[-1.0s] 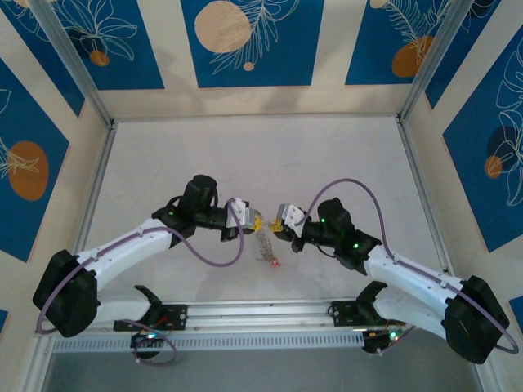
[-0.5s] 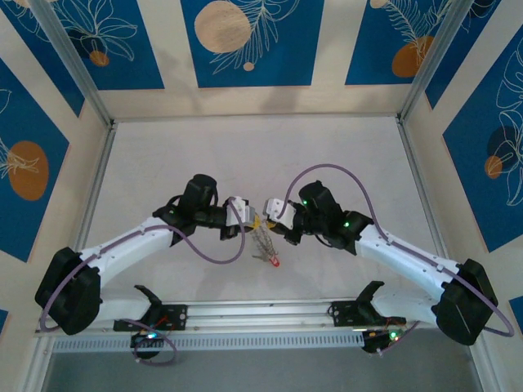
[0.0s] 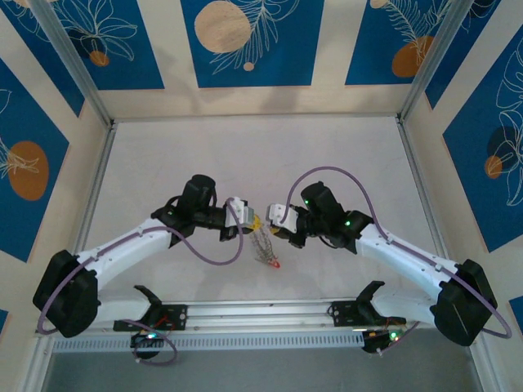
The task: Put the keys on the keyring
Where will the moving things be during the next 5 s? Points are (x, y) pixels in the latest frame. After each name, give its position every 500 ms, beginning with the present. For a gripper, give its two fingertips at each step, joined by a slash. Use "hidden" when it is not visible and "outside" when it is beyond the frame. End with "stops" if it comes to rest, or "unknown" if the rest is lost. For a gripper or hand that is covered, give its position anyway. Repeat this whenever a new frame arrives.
metal keyring with red-tagged keys: (262, 243) (262, 241) (261, 240) (261, 239) (260, 231) (256, 215) (239, 203) (220, 202) (235, 214) (246, 221) (249, 220)
robot's left gripper: (260, 225)/(260, 225) (261, 226)/(261, 226) (261, 228)/(261, 228) (261, 223)/(261, 224) (248, 214)/(250, 223) (184, 193)/(211, 201) (149, 204)/(177, 196) (144, 205)/(173, 197) (144, 207)/(173, 199) (141, 206)/(171, 201) (152, 193)/(182, 195)
robot's right gripper: (273, 228)/(273, 227) (272, 230)/(272, 230) (273, 225)/(273, 224) (274, 219)/(274, 218) (277, 208)/(277, 208) (267, 188)/(268, 187) (242, 184)/(242, 183) (231, 187)/(231, 187) (263, 220)/(263, 220) (286, 233)/(286, 232) (294, 237)/(302, 222)

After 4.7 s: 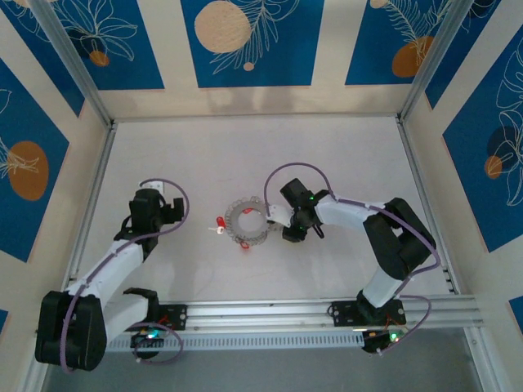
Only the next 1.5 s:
robot's left gripper: (145, 202)/(175, 200) (155, 187)/(185, 192) (164, 189)/(192, 195) (155, 189)/(183, 190)
robot's right gripper: (289, 236)/(291, 228) (294, 218)/(311, 198) (327, 196)/(352, 190) (326, 184)/(351, 180)

